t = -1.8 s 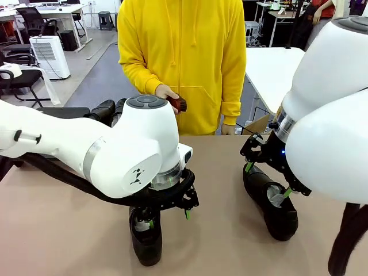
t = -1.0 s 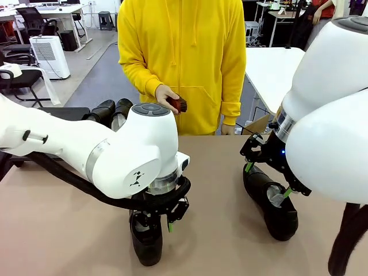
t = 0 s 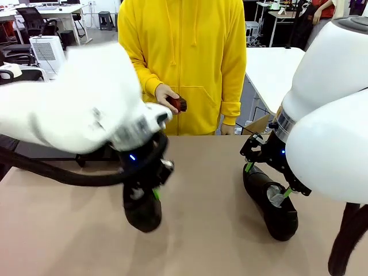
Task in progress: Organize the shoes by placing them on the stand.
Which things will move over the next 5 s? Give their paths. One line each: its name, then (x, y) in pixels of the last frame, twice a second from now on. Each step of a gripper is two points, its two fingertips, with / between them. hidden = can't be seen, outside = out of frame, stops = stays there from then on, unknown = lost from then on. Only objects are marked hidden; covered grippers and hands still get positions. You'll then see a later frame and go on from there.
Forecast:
black leather shoe: (144, 183) (74, 115) (39, 104) (34, 111) (32, 109) (29, 111) (29, 116) (32, 121) (35, 125) stops
robot's left gripper: (159, 198)/(158, 198) (85, 121)/(84, 121) (49, 109)/(47, 109) (50, 117)/(49, 117) (21, 107)/(20, 107) (25, 114)/(24, 114) (36, 123)/(34, 123) (39, 129)/(38, 129) (43, 132)/(36, 131) (44, 123)/(22, 121) (44, 122)/(20, 120)

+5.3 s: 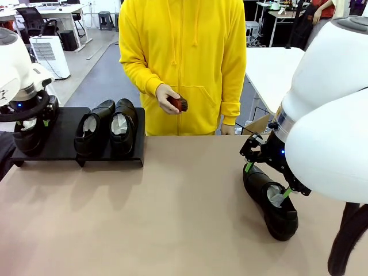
black leather shoe: (271, 202) (271, 202) (271, 202) (271, 202) (271, 202) (271, 202) (271, 202) (270, 202) (270, 202) (270, 203) (257, 204)
robot's left gripper: (45, 123)/(21, 121) (60, 102)/(35, 100) (88, 135)/(67, 135) (77, 138)/(56, 139) (81, 141)/(60, 142) stops
robot's right gripper: (284, 194)/(251, 170) (284, 194)/(251, 170) (295, 202)/(257, 182) (300, 218)/(262, 203) (299, 218)/(261, 204) (291, 204)/(256, 205) (282, 199)/(252, 205) (271, 203)/(243, 207) (264, 209)/(246, 212) (260, 209)/(256, 210) (263, 209)/(262, 209)

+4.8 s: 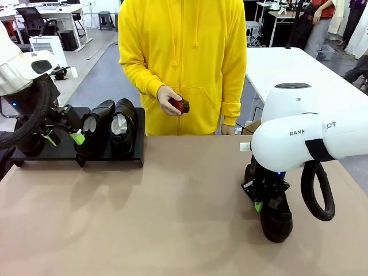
black leather shoe: (270, 203) (237, 206) (205, 211) (190, 216) (189, 219) stops
robot's left gripper: (80, 141)/(59, 141) (80, 141)/(59, 141) (80, 141)/(59, 142) (80, 141)/(59, 142) (80, 141)/(59, 142) (80, 141)/(59, 142) (80, 141)/(59, 142) (80, 141)/(59, 142) (95, 143)/(73, 142) (155, 182)/(127, 185) (160, 189)/(133, 192)
robot's right gripper: (261, 209)/(259, 209) (248, 201)/(246, 200) (190, 218)/(188, 218) (181, 221)/(178, 221) (188, 216)/(170, 215) (192, 214)/(158, 208) (195, 216)/(160, 211) (195, 215)/(160, 210) (222, 191)/(186, 183) (298, 187)/(264, 167) (310, 199)/(279, 175)

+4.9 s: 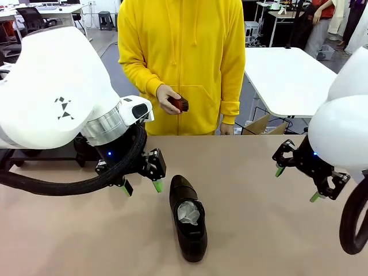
black leather shoe: (189, 219) (189, 219) (189, 219) (189, 219) (189, 219) (189, 219) (147, 179) (113, 147) (112, 149) (85, 136) (42, 114)
robot's left gripper: (160, 188)/(133, 192) (177, 209)/(149, 214) (185, 216)/(159, 223) (187, 223)/(164, 228) (182, 230)/(173, 232) (180, 230)/(179, 230) (158, 205)/(156, 205) (88, 154)/(87, 154) (92, 160)/(90, 160) (83, 152)/(81, 152) (25, 126)/(23, 126)

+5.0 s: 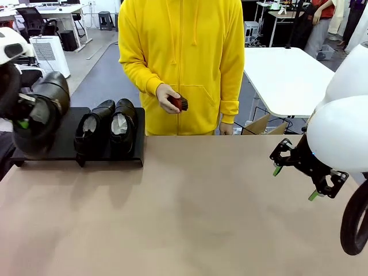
black leather shoe: (42, 114) (47, 111) (53, 111) (61, 115) (64, 120) (63, 123) (63, 126) stops
robot's left gripper: (25, 126)/(23, 126) (22, 115)/(20, 115) (39, 120)/(38, 120) (49, 123)/(48, 123) (52, 128)/(51, 128) (52, 129)/(49, 129) (56, 123)/(38, 121) (58, 123)/(26, 120) (61, 123)/(30, 120) stops

